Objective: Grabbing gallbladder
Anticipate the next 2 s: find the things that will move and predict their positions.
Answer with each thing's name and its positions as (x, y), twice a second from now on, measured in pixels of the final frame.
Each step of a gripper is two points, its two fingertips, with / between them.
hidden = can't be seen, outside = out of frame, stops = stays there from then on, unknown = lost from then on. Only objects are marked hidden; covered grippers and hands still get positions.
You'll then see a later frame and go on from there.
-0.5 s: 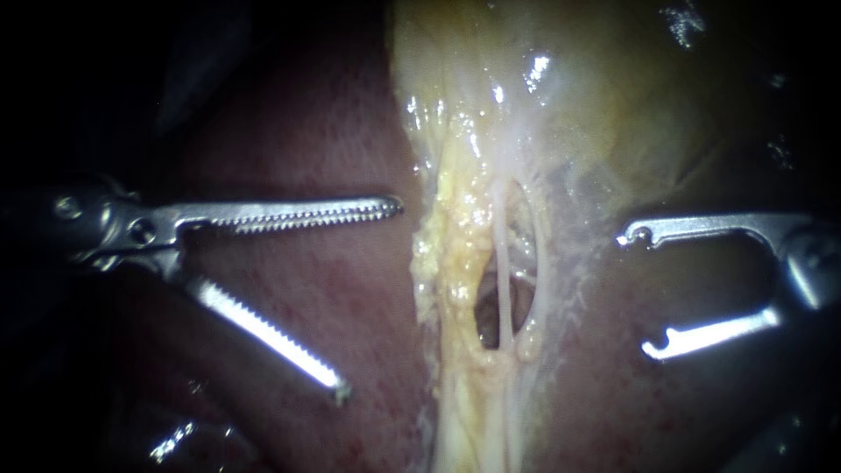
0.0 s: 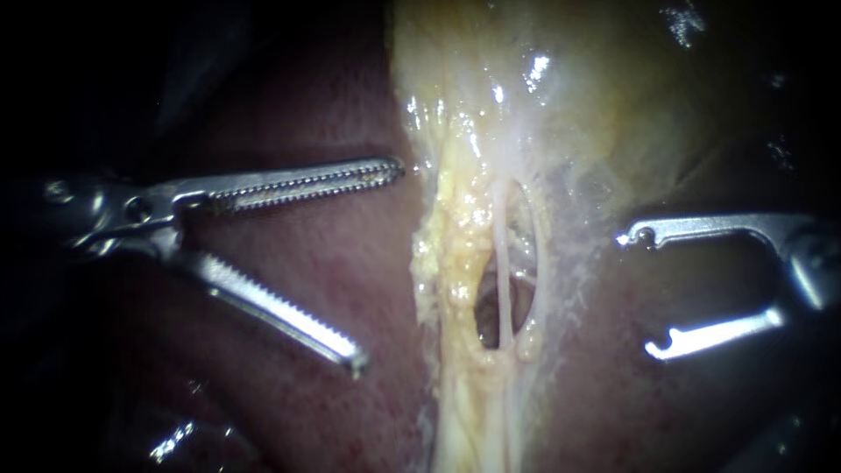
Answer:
left gripper: (402, 168)/(361, 368) (430, 183)/(409, 346) (445, 202)/(442, 328) (453, 212)/(449, 291) (460, 221)/(456, 253)

